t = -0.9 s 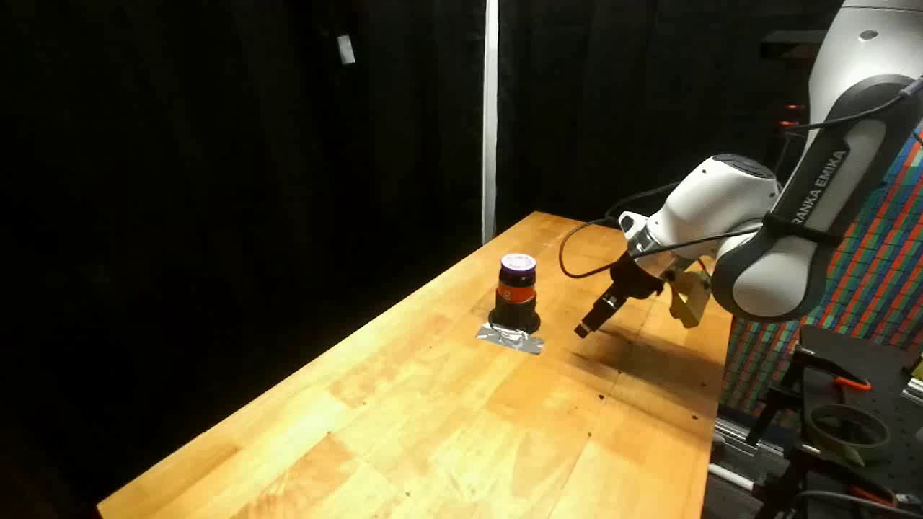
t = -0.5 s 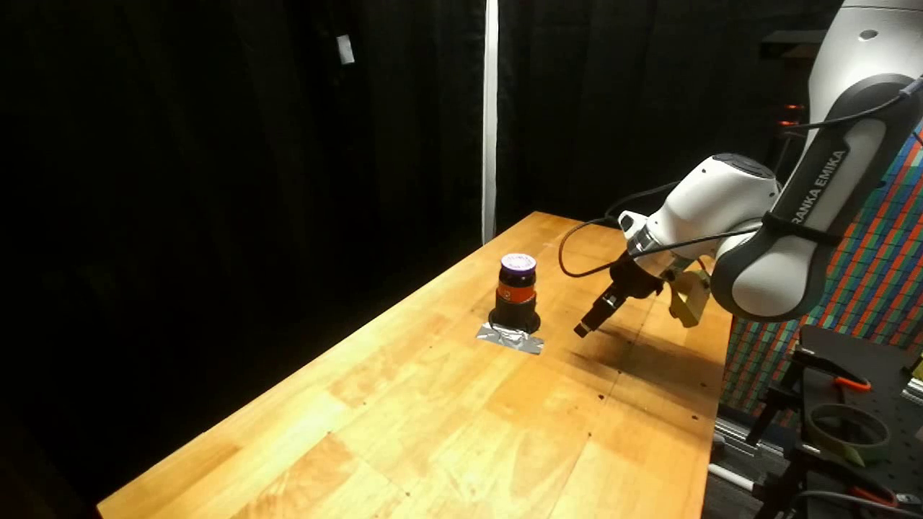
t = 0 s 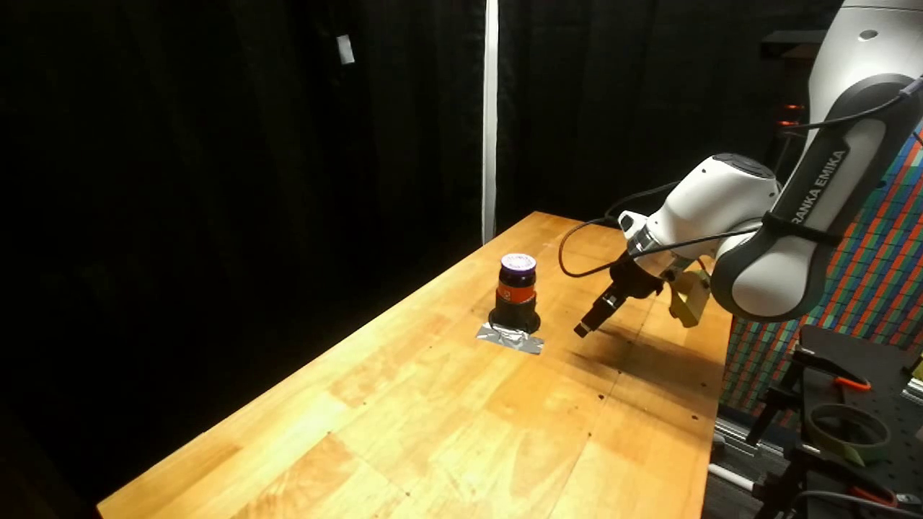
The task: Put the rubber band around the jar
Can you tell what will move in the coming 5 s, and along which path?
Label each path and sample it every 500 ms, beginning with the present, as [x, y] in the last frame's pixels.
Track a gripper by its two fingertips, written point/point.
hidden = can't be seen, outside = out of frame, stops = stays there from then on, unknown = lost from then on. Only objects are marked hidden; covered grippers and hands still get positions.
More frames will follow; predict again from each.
thin rubber band: [586, 333] [587, 332] [600, 274] [555, 250] [509, 226] [519, 247] [512, 257] [505, 270] [510, 276] [516, 276] [523, 279]
gripper: [596, 313]/[578, 334] [595, 312]/[579, 335] [607, 258]/[594, 280] [556, 184]/[531, 199] [525, 213]/[493, 232] [533, 232]/[505, 254] [527, 242]/[501, 263] [520, 256]/[495, 276] [525, 265]/[500, 285] [532, 265]/[507, 285] [545, 272]/[522, 293]

